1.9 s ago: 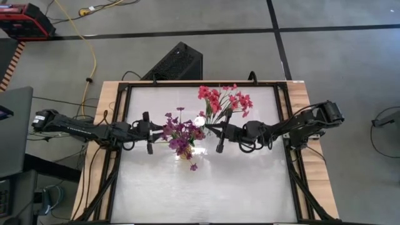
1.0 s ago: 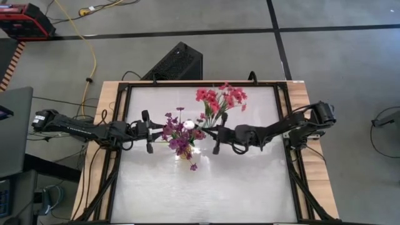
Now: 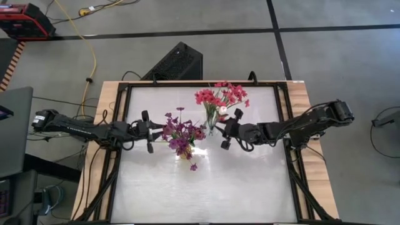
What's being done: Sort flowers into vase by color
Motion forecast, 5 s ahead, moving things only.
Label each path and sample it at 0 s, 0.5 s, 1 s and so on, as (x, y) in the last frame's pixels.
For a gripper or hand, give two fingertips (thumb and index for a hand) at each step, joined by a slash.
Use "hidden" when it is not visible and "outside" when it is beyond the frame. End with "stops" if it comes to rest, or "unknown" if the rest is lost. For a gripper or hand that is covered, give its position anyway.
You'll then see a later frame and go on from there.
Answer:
robot's right gripper: (215, 125)/(217, 120) (222, 136)/(224, 126) (236, 139)/(236, 130) (233, 117)/(234, 109) (219, 111)/(218, 104) (213, 118)/(211, 112) (216, 115)/(216, 115) (227, 112)/(227, 111) (212, 109)/(211, 104) (211, 113)/(208, 106) (220, 111)/(220, 111)

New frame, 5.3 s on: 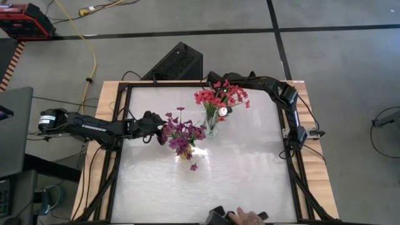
white tulip: (217, 120) (217, 121) (217, 122) (216, 124) (213, 130) (210, 137) stops
white tulip: hidden hidden hidden hidden hidden (211, 119) (211, 118) (211, 118) (224, 102) (238, 73) (256, 86)
red flower bouquet: (220, 103) (219, 104) (219, 105) (218, 107) (216, 111) (214, 116) (215, 117) (216, 118) stops
clear glass vase: (212, 128) (211, 129) (211, 129) (210, 131) (205, 137) (200, 142) stops
human hand: (233, 222)/(229, 214) (225, 223)/(226, 216) (218, 223)/(222, 218) (212, 224)/(219, 219) outside outside outside outside (245, 224)/(247, 219) outside outside
robot's right gripper: (217, 108)/(216, 106) (213, 111)/(208, 105) (209, 114)/(204, 109) (208, 113)/(206, 111) (208, 113)/(206, 111) (206, 123)/(204, 121) (207, 125)/(204, 123) (206, 124)/(206, 124) (218, 107)/(218, 107) (235, 75)/(235, 75) (254, 91)/(254, 91)

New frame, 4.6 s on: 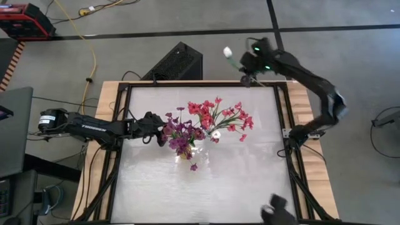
white tulip: (241, 67) (259, 91) (262, 121) (239, 137) (227, 140) (221, 134) (215, 129) (213, 128) (218, 127) (222, 129) (221, 133)
red flower bouquet: (217, 119) (217, 119) (217, 119) (217, 119) (216, 118) (216, 116) (215, 114) (215, 110) stops
robot's right gripper: (239, 72)/(239, 72) (257, 96)/(257, 96) (260, 127)/(260, 127) (242, 150)/(242, 150) (220, 142)/(220, 142) (217, 135)/(217, 135) (215, 130)/(215, 130) (215, 129)/(216, 129) (216, 131)/(218, 125) (237, 140)/(238, 131) (238, 160)/(235, 151)

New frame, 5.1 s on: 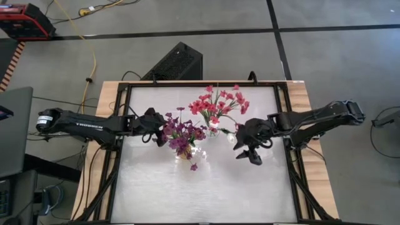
robot's left gripper: (168, 123)/(171, 128) (168, 123)/(171, 128) (169, 123)/(171, 129) (164, 115)/(167, 121) (159, 118)/(161, 124) (155, 121)/(157, 128) (156, 127)/(156, 133) (156, 125)/(156, 131) (154, 119)/(156, 125) stops
robot's right gripper: (236, 158)/(234, 150) (241, 144)/(242, 136) (243, 139)/(243, 132) (247, 136)/(248, 129) (240, 134)/(239, 129) (242, 128)/(242, 128) (244, 128)/(244, 127) (247, 123)/(247, 122) stops

